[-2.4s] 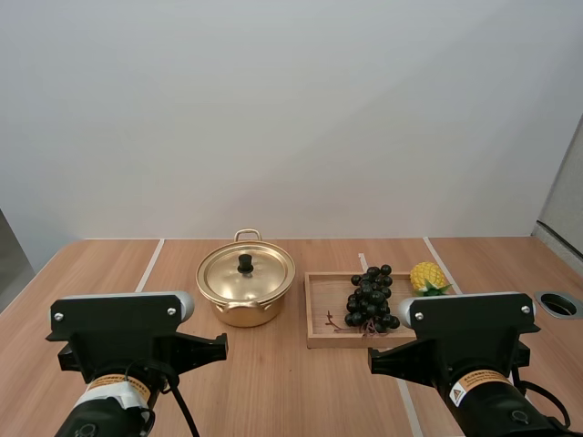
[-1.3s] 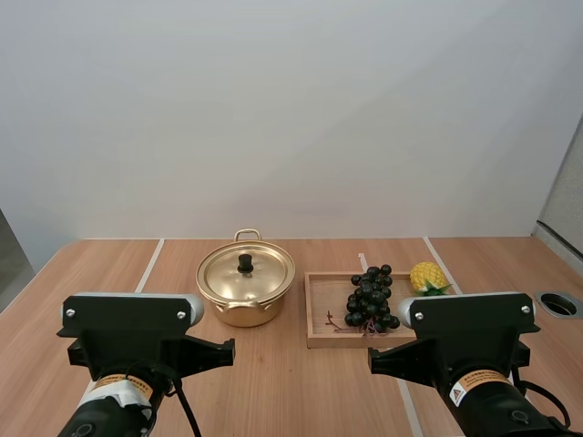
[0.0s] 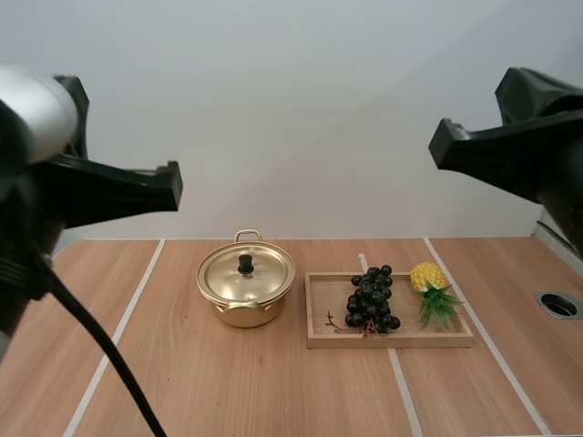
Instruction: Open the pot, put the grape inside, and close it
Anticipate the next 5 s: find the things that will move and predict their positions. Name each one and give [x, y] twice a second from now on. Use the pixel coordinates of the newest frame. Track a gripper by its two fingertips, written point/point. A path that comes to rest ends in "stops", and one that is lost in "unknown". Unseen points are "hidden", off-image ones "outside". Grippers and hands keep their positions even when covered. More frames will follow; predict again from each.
robot's left gripper: [64, 91]/[64, 91] [63, 38]/[63, 38] outside [125, 14]/[146, 16] [102, 26]/[178, 36] [144, 118]/[199, 141] [192, 196]/[227, 225] [224, 218]/[248, 246] [235, 229]/[253, 253] [238, 240]/[254, 263] [239, 248]/[253, 270]
robot's right gripper: [512, 80]/[512, 80] [496, 38]/[496, 38] [441, 44]/[441, 44] [424, 43]/[442, 44] [402, 43]/[465, 46] [388, 127]/[444, 120] [380, 195]/[431, 184] [369, 220]/[418, 208] stops

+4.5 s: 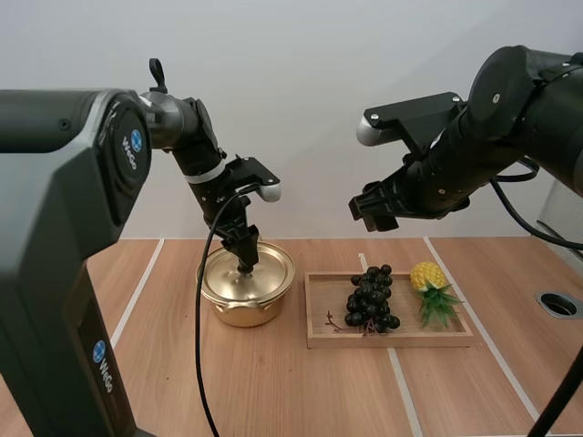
gold pot lid with black knob: [246, 271] [246, 271] [246, 271] [244, 253] [239, 178] hidden hidden hidden hidden hidden hidden
robot's left gripper: [238, 240]/[254, 263] [239, 248]/[253, 270] [239, 254]/[254, 276] [244, 259]/[249, 267] [240, 177]/[247, 186] outside outside outside outside outside outside
robot's right gripper: [368, 222]/[417, 209] [368, 222]/[417, 209] [368, 222]/[417, 209] [365, 221]/[414, 209] [365, 221]/[414, 209] [365, 222]/[414, 210] [365, 227]/[413, 213] [366, 248]/[414, 238] [356, 250]/[402, 255] [355, 242]/[400, 250] [355, 239]/[399, 253]

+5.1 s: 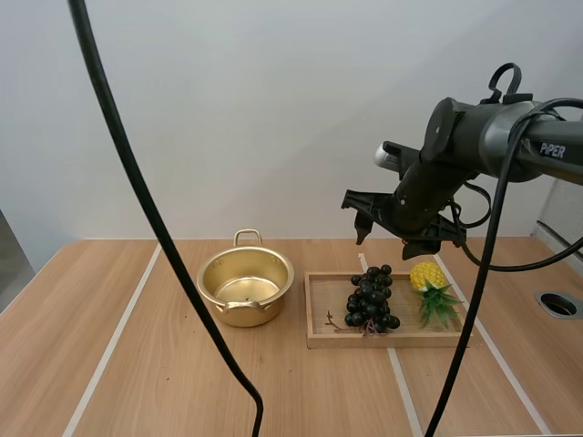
bunch of dark grapes: [371, 300] [371, 300] [371, 300] [371, 300] [371, 300] [371, 300] [371, 300] [371, 300] [363, 303] [364, 277] [372, 206]
robot's right gripper: [360, 238]/[405, 253] [373, 258]/[415, 275] [364, 273]/[404, 292] [359, 273]/[399, 291] [358, 280]/[397, 296] [356, 288]/[395, 304] [355, 286]/[393, 302] [354, 290]/[392, 306] [346, 295]/[374, 305] [347, 262]/[372, 271] [365, 181]/[382, 184]

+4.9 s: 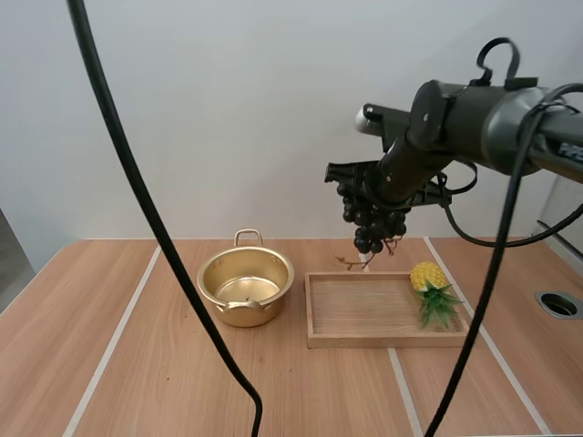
bunch of dark grapes: [373, 218] [372, 160] [328, 163] [284, 166] [198, 211] [211, 222] [223, 245] [235, 269] [242, 275] [247, 284] [248, 287]
robot's right gripper: [359, 201]/[379, 205] [365, 112]/[371, 112] [327, 118]/[330, 118] [268, 128]/[270, 128] [194, 172]/[196, 171] [205, 190]/[207, 189] [210, 225]/[211, 224] [225, 243]/[227, 242] [241, 244]/[242, 243] [244, 268]/[245, 268] [241, 279]/[246, 276]

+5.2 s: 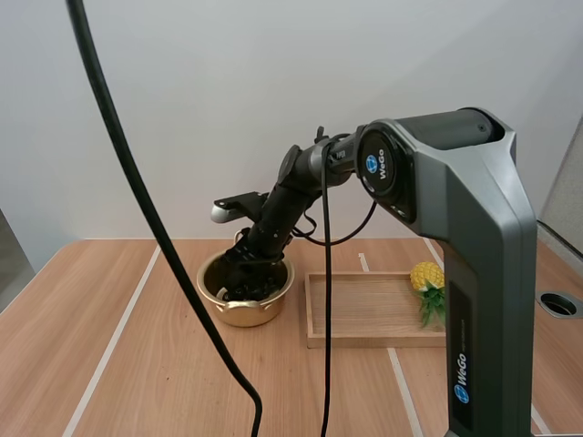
gold pot lid with black knob: hidden hidden hidden hidden hidden hidden hidden hidden [179, 118] [204, 183] [215, 212]
robot's left gripper: outside outside outside outside outside outside outside outside [170, 108]/[189, 115] [198, 174]/[212, 183] [212, 206]/[224, 213]
robot's right gripper: [229, 290]/[253, 278] [225, 267]/[252, 252] [213, 185]/[248, 170] [264, 153]/[305, 126] [318, 149]/[369, 110] [378, 224]/[403, 203] [402, 212]/[402, 212] stops

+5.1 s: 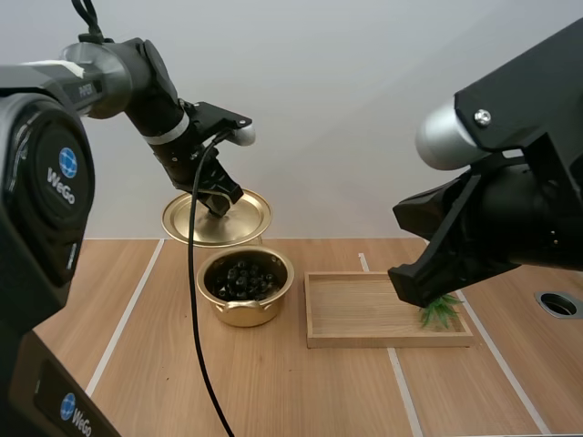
gold pot lid with black knob: [217, 217] [232, 236] [243, 248] [248, 259] [244, 266] [245, 268] stops
robot's left gripper: [216, 203]/[227, 210] [237, 222]/[246, 230] [246, 232]/[255, 239] [247, 247]/[257, 253] [246, 253]/[255, 260] [243, 256]/[252, 262] [243, 262]/[252, 269] [242, 256]/[266, 270] [240, 202]/[269, 218] [218, 126]/[256, 152] [183, 58]/[240, 98]

